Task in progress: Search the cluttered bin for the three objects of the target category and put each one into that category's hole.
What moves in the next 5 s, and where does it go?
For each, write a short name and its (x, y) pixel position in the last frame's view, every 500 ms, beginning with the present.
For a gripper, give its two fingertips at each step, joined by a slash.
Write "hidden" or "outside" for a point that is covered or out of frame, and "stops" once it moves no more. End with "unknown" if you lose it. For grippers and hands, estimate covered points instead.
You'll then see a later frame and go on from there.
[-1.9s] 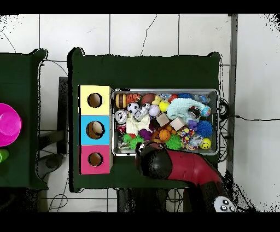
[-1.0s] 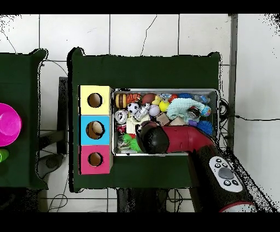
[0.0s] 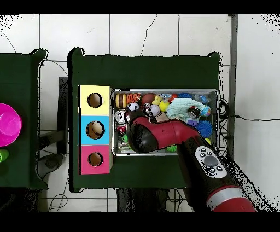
gripper: (131, 107)/(139, 104) (124, 104)/(131, 101) (124, 107)/(131, 103) (125, 107)/(132, 103) (128, 107)/(135, 103) (131, 107)/(137, 103) (132, 106)/(139, 102) (135, 101)/(135, 101) (145, 110)/(145, 110) (144, 117)/(147, 116) (133, 109)/(142, 106)

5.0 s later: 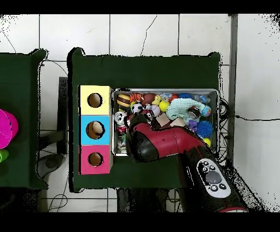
gripper: (135, 112)/(144, 109) (125, 104)/(133, 100) (123, 113)/(131, 110) (131, 115)/(138, 112) (140, 102)/(148, 99) (147, 92)/(155, 90) (139, 92)/(147, 89) (132, 93)/(140, 91) (133, 97)/(141, 95) (136, 95)/(137, 95) (136, 100)/(136, 100)

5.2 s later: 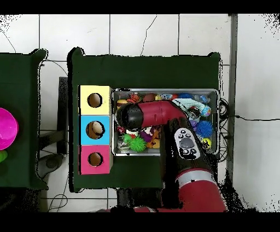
orange striped tiger toy: (133, 99) (133, 100) (133, 100) (133, 100) (133, 100) (133, 100) (133, 100) (133, 100) (134, 100) (137, 100) (139, 107)
gripper: (137, 111)/(137, 111) (142, 124)/(142, 124) (136, 118)/(144, 116) (128, 92)/(137, 89) (129, 109)/(137, 106) (131, 117)/(139, 115) (130, 108)/(138, 105) (130, 104)/(138, 101) (131, 100)/(138, 98) (135, 99)/(135, 99) (139, 113)/(139, 113)

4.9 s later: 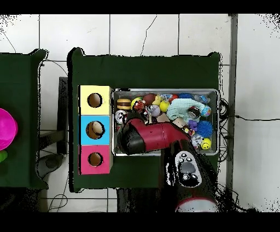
orange striped tiger toy: (139, 106) (135, 116) (124, 128) (120, 130) stops
gripper: (138, 108)/(138, 108) (137, 126)/(137, 126) (115, 139)/(115, 139) (101, 158)/(102, 158) (112, 145)/(122, 143) (129, 135)/(138, 133) (128, 137)/(136, 135) (124, 133)/(132, 131) (124, 124)/(133, 122) (125, 123)/(134, 121) (125, 126)/(134, 125)

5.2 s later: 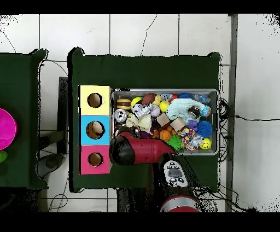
orange striped tiger toy: (120, 130) (120, 130) (120, 131) (120, 133) hidden hidden hidden (97, 162) (97, 166) (96, 170) (96, 170)
gripper: (125, 126)/(133, 125) (122, 127)/(130, 126) (119, 133)/(127, 132) (122, 133)/(123, 133) (122, 140)/(123, 140) (114, 167)/(114, 167) (99, 165)/(100, 165) (99, 157)/(100, 157) (100, 168)/(101, 168) stops

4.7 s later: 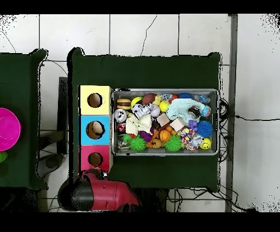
orange striped tiger toy: (96, 170) (95, 170) (93, 167) (94, 167) (95, 163) (95, 160) stops
gripper: (99, 169)/(100, 169) (98, 169)/(99, 169) (94, 166)/(94, 166) (95, 165)/(96, 165) (97, 162)/(99, 162) (100, 156)/(109, 156) (100, 155)/(109, 155) (100, 159)/(109, 159) (100, 156)/(110, 156) (100, 158)/(100, 158) (98, 158)/(98, 158)

